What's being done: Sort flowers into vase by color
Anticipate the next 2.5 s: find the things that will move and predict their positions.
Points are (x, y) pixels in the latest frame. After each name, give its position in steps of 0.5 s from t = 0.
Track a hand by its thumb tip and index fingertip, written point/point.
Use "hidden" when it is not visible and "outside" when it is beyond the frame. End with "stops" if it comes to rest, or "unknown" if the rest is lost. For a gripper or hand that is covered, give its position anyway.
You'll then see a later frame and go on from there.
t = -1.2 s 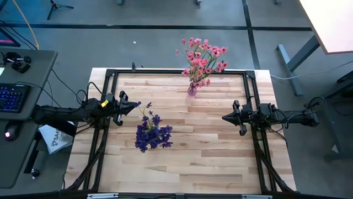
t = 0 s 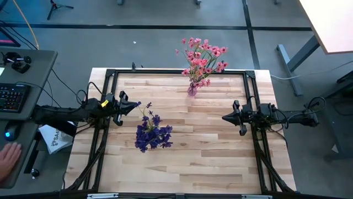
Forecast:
human hand: (0, 154)/(9, 144) (1, 134)/(13, 122) (1, 127)/(14, 121) (1, 127)/(12, 121) (0, 129)/(10, 121) (0, 131)/(8, 121)

